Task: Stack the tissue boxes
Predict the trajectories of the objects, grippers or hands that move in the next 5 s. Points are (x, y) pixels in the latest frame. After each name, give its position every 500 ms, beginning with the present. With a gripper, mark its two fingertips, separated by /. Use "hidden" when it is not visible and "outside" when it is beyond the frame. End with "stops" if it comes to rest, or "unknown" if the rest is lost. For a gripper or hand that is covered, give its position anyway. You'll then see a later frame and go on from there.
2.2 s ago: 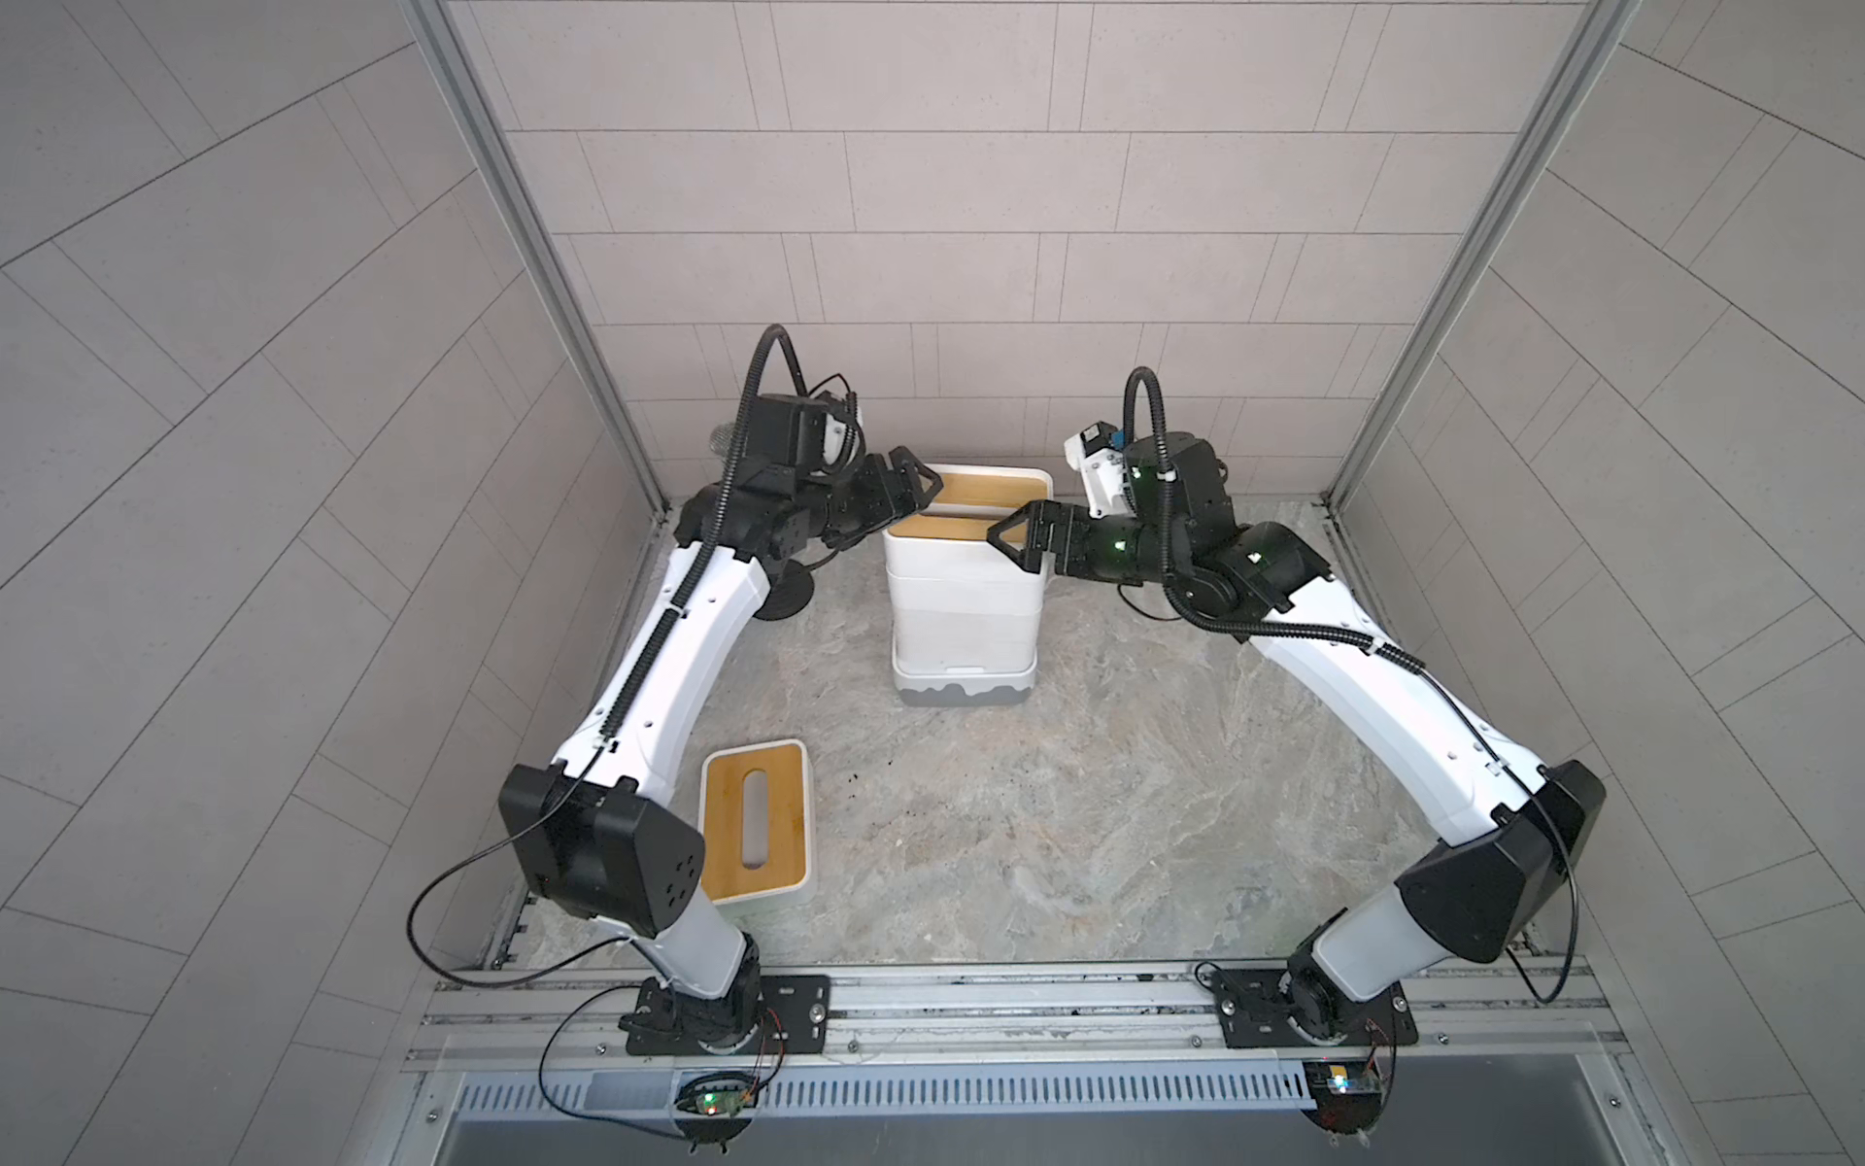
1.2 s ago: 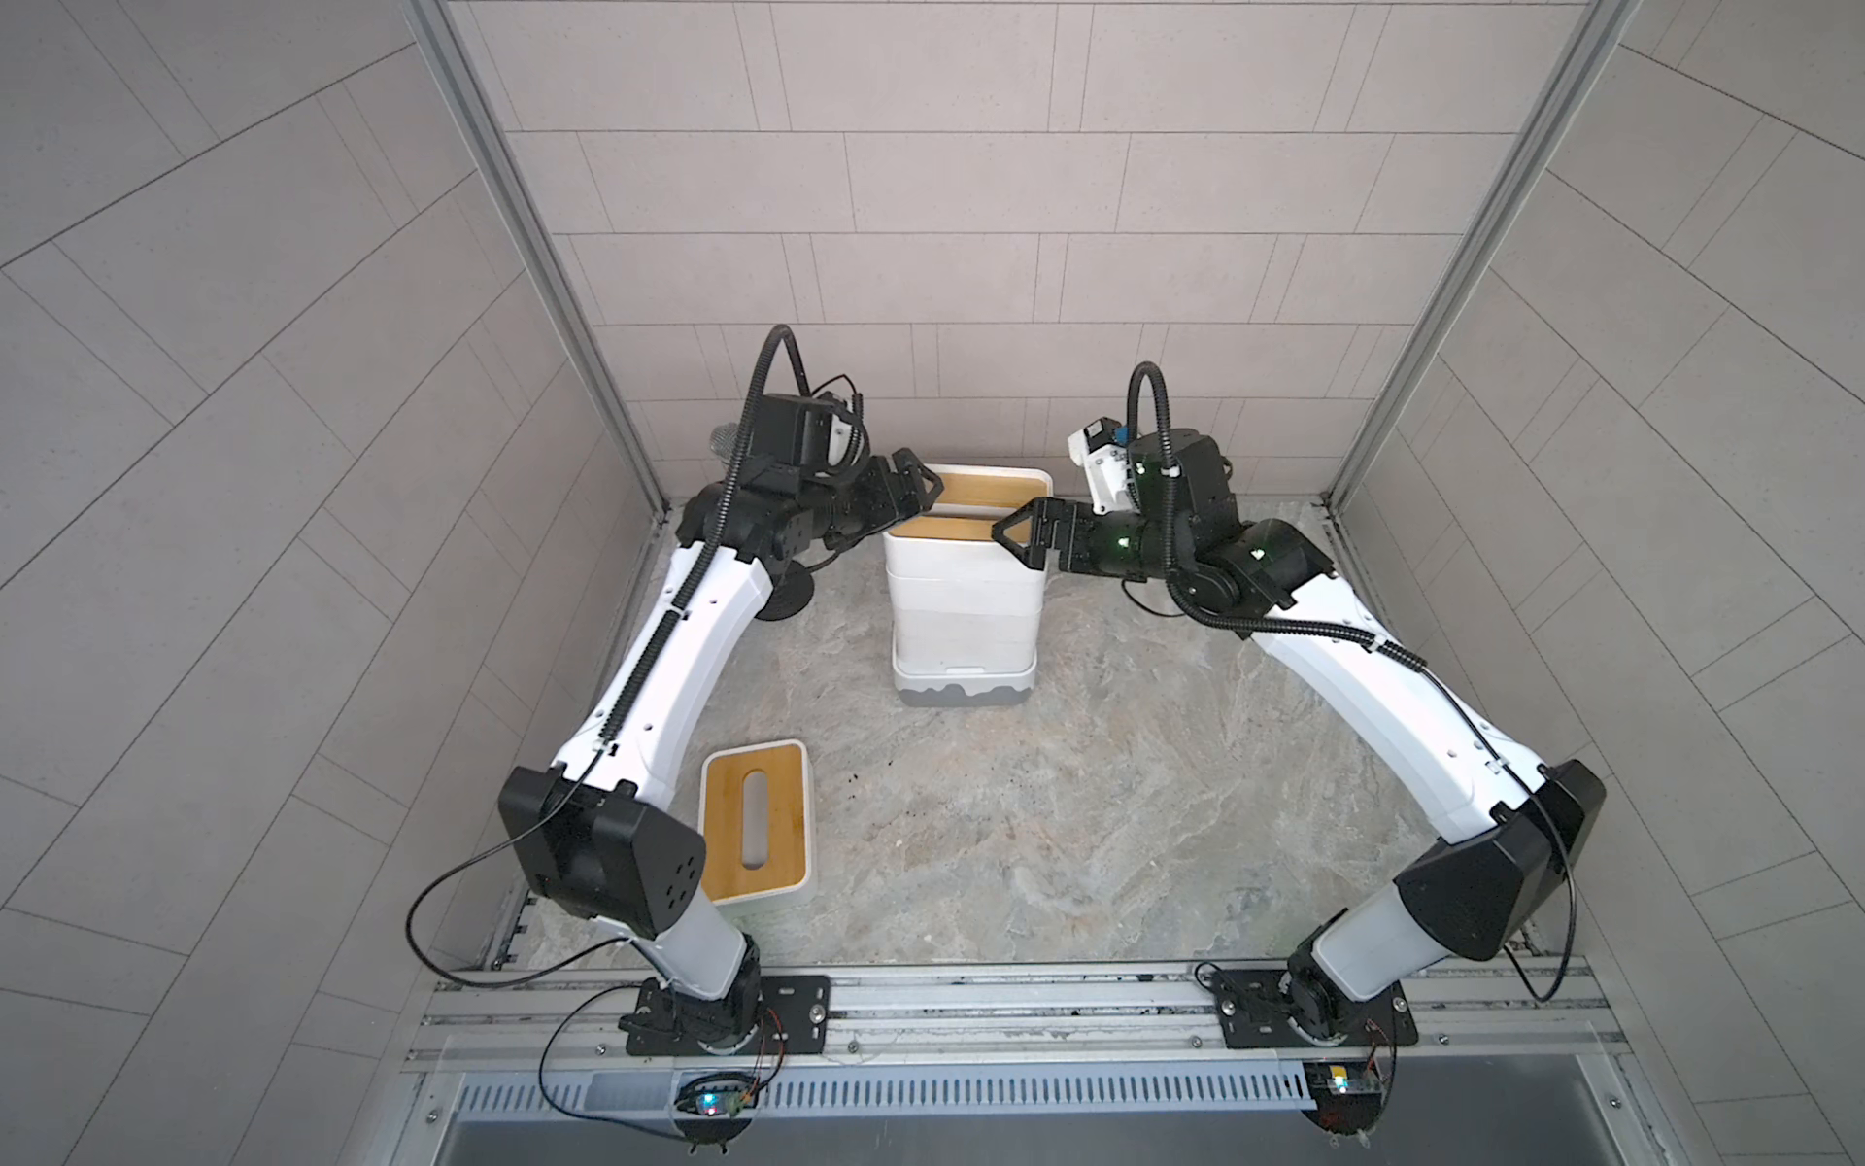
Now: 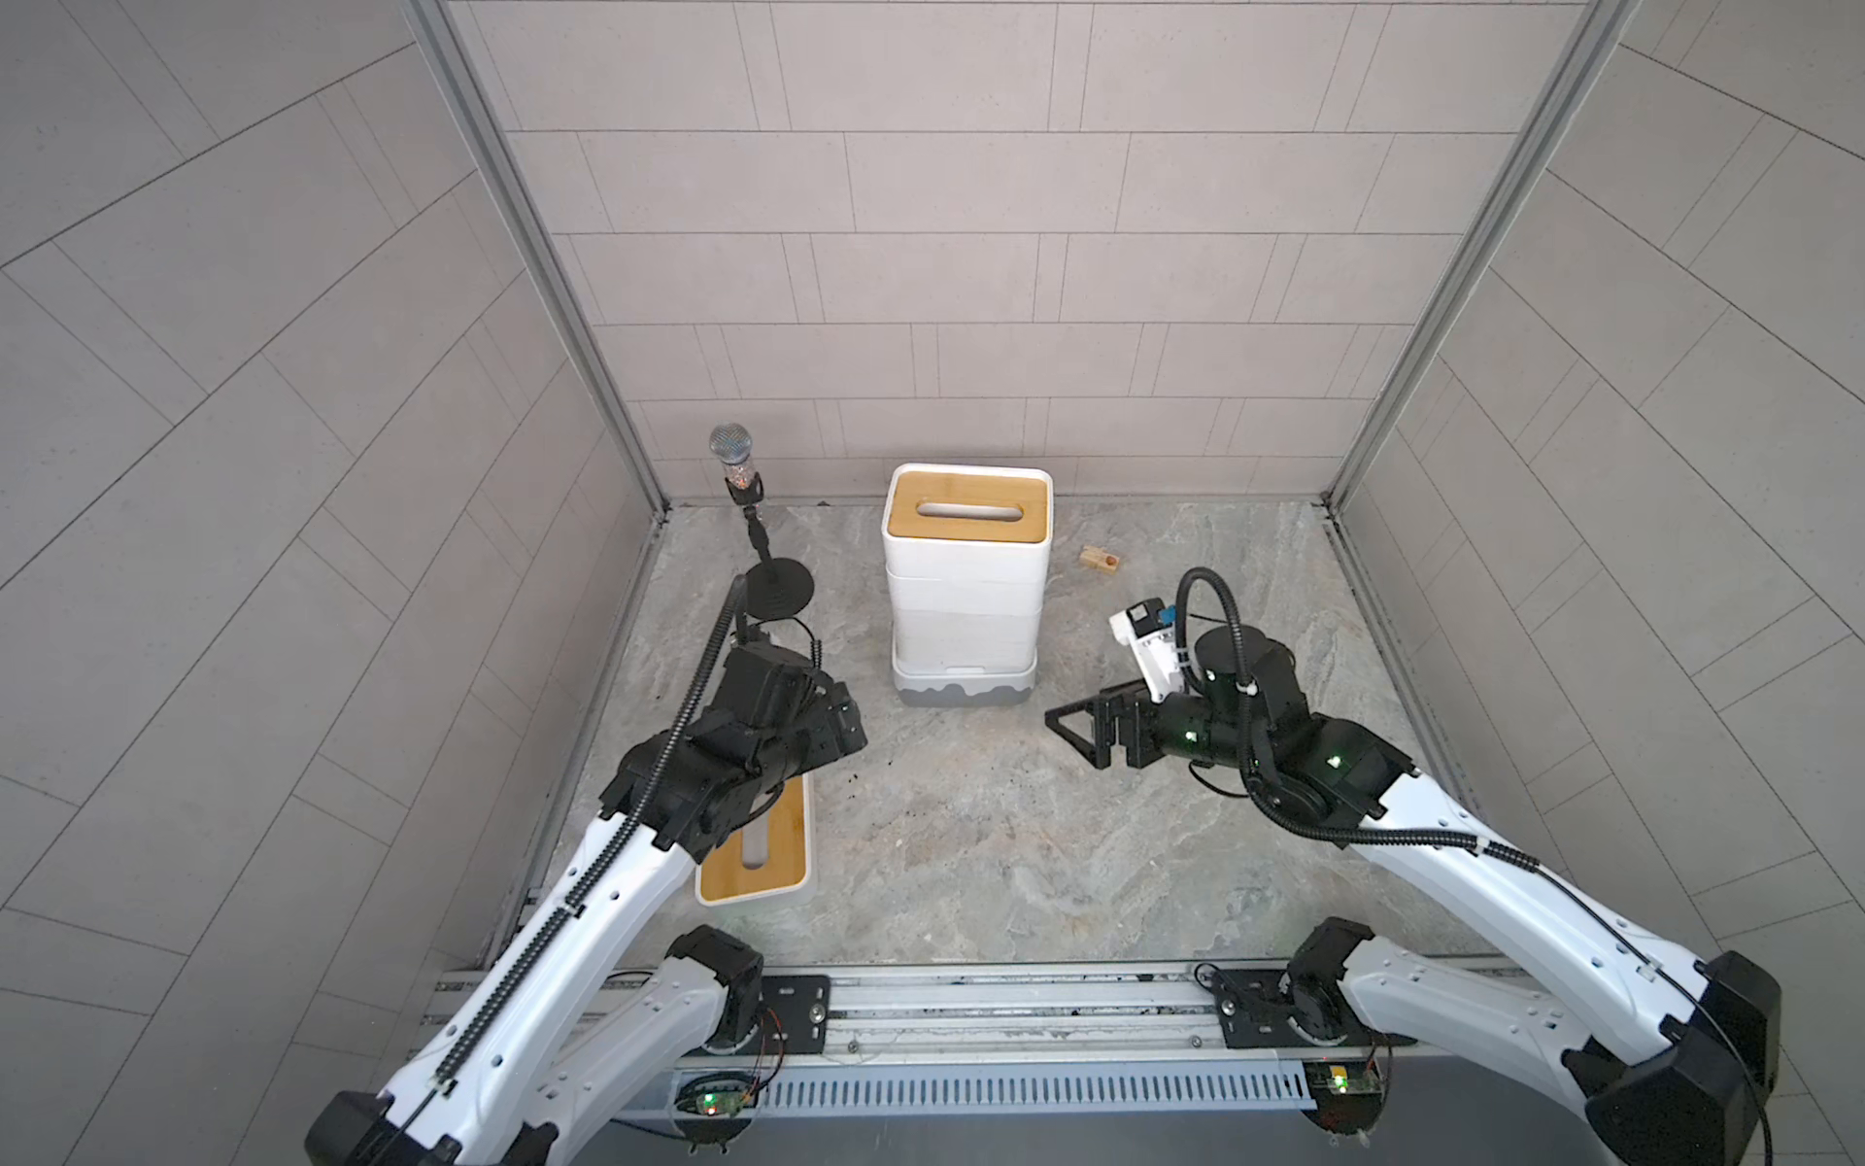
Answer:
white tissue box with wooden lid: (755, 822) (755, 822) (760, 825) (778, 833) (775, 812) (776, 742) (826, 619) (948, 580) (1017, 592) (1041, 605) (1051, 609)
left gripper: (857, 732)/(828, 743) (847, 793)/(801, 798) (824, 820)/(771, 817) (822, 820)/(778, 830) (822, 799)/(776, 810) (832, 739)/(781, 741) (881, 646)/(827, 614) (987, 640)/(942, 578) (1036, 667)/(1005, 592) (1047, 685)/(1021, 606) (1047, 694)/(1022, 614)
right gripper: (1043, 717)/(1072, 740) (1018, 768)/(1050, 787) (1010, 770)/(1042, 787) (1003, 768)/(1036, 785) (1005, 753)/(1037, 771) (1024, 717)/(1053, 737) (1041, 671)/(1073, 694) (1074, 644)/(1106, 667) (1080, 620)/(1112, 647) stops

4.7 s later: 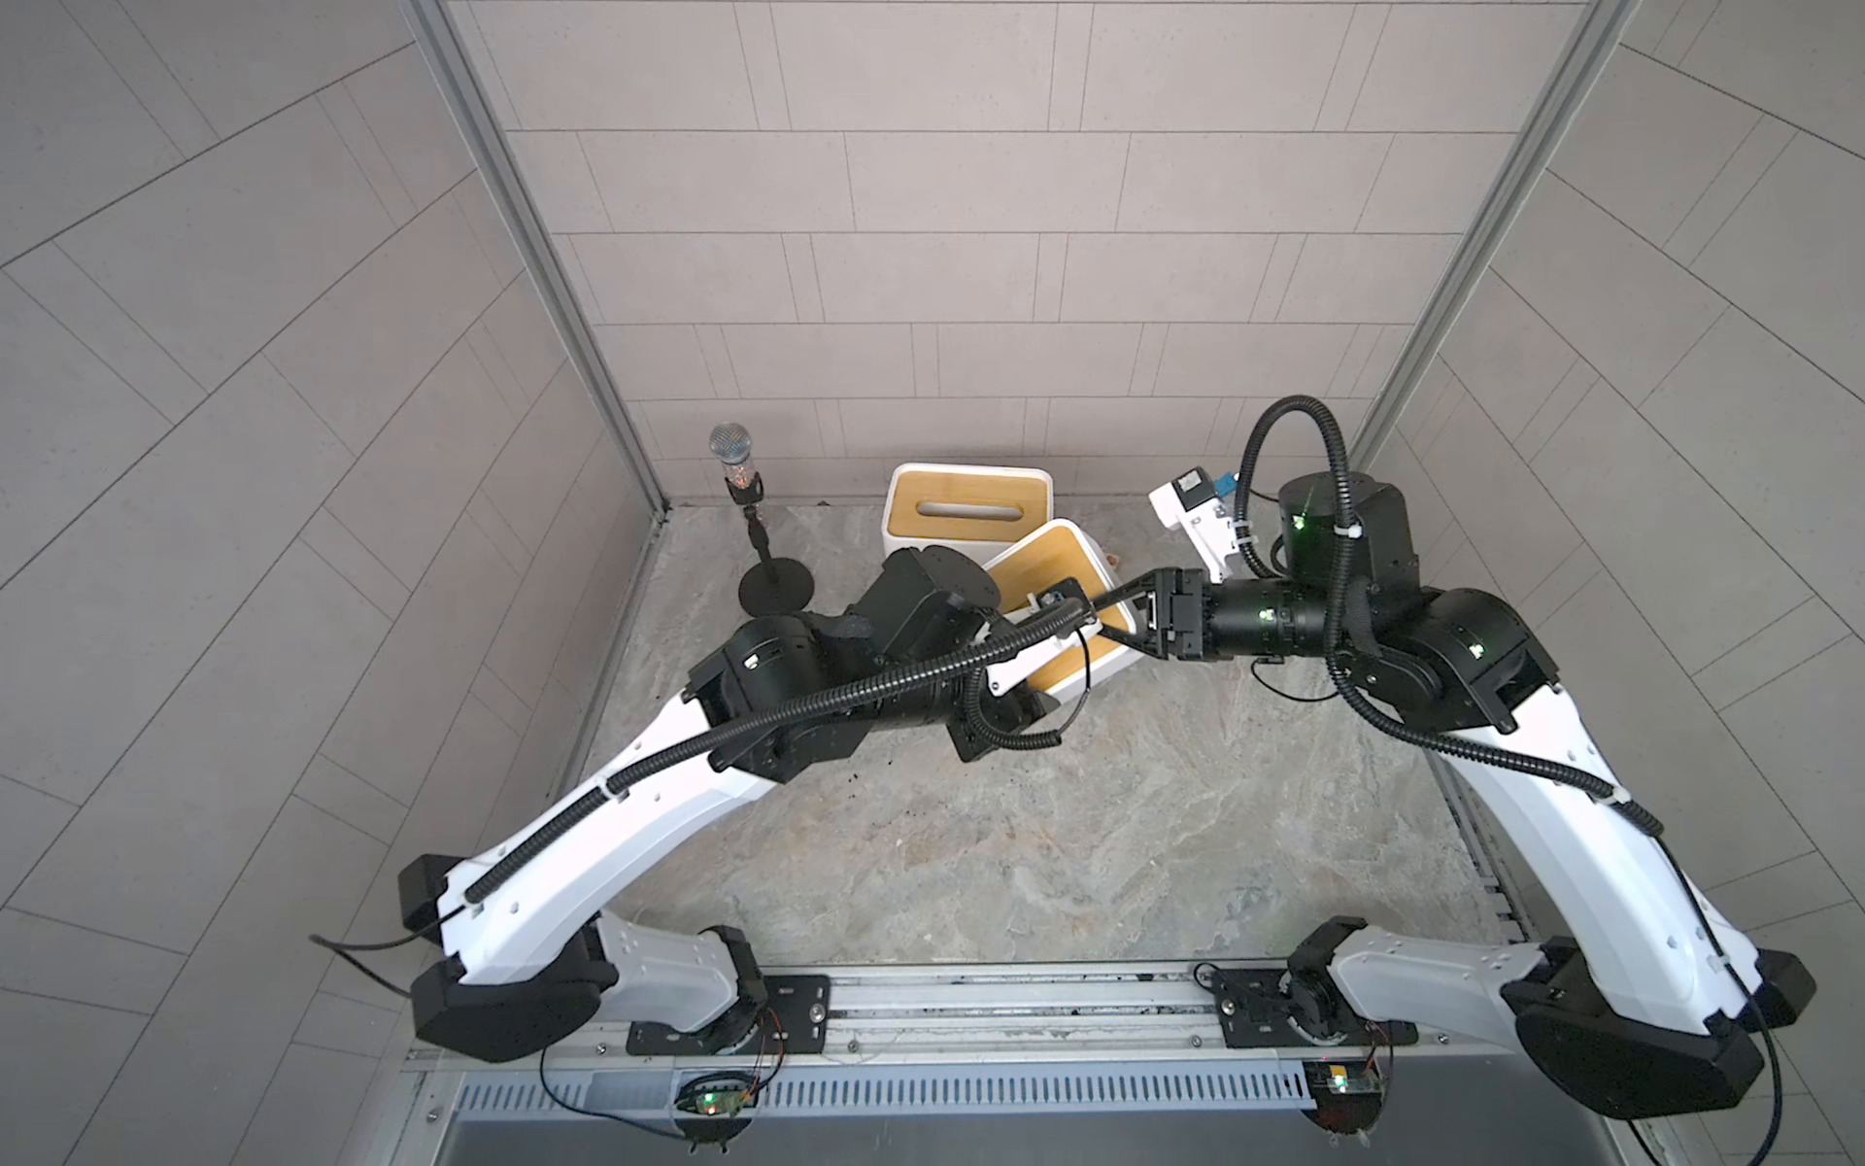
white tissue box with wooden lid: (1049, 609) (1052, 609) (1020, 516) (1017, 437) (988, 452) (982, 458) (979, 465) (984, 466) (994, 472) (1003, 479) (1008, 483)
left gripper: (1052, 691)/(1026, 612) (1043, 697)/(1020, 615) (968, 551)/(921, 635) (898, 437)/(889, 496) (906, 426)/(889, 475) (915, 440)/(898, 487) (923, 443)/(903, 489) (934, 443)/(911, 492) (939, 453)/(917, 500) stops
right gripper: (1081, 609)/(1110, 638) (1081, 612)/(1113, 638) (1093, 516)/(1134, 554) (1069, 434)/(1099, 484) (1035, 443)/(1067, 490) (1032, 446)/(1064, 493) (1029, 454)/(1064, 498) (1031, 452)/(1066, 498) (1032, 466)/(1068, 509) (1033, 480)/(1071, 519) (1040, 484)/(1077, 522)

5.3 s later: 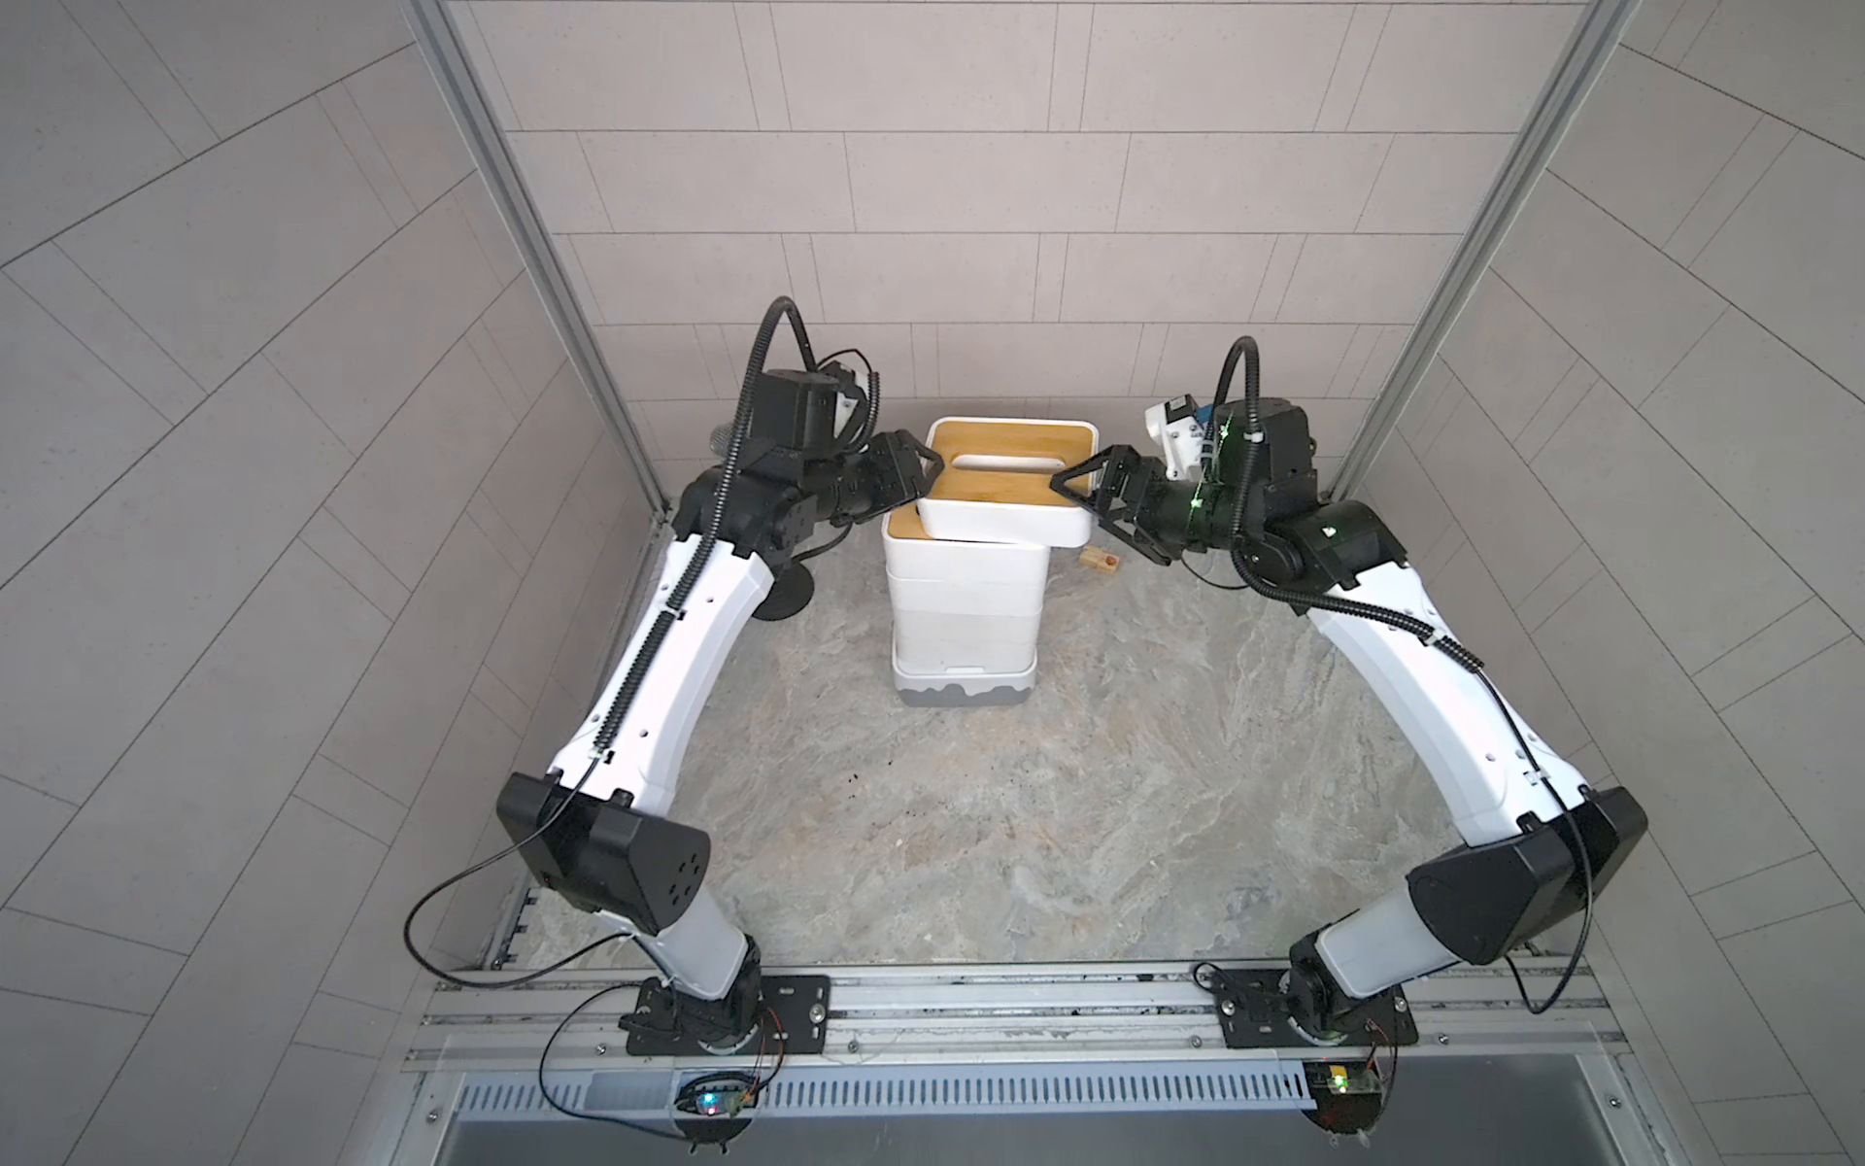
white tissue box with wooden lid: (1008, 481) (1008, 481) (1003, 481) (995, 481) (983, 483) stops
left gripper: (944, 461)/(924, 504) (947, 461)/(924, 504) (949, 457)/(926, 501) (946, 456)/(923, 500) (935, 458)/(914, 502) (926, 461)/(906, 504) (924, 461)/(903, 504) (924, 461)/(903, 504) (908, 451)/(892, 497) (845, 530)/(824, 563) (754, 670)/(720, 682)
right gripper: (1049, 481)/(1084, 519) (1067, 452)/(1096, 496) (1050, 448)/(1081, 494) (1036, 446)/(1068, 492) (1024, 446)/(1058, 491) (1014, 446)/(1049, 490) (1011, 446)/(1046, 490) (1009, 448)/(1044, 492) (1047, 464)/(1076, 502) (1109, 532)/(1127, 567) (1178, 631)/(1184, 666)

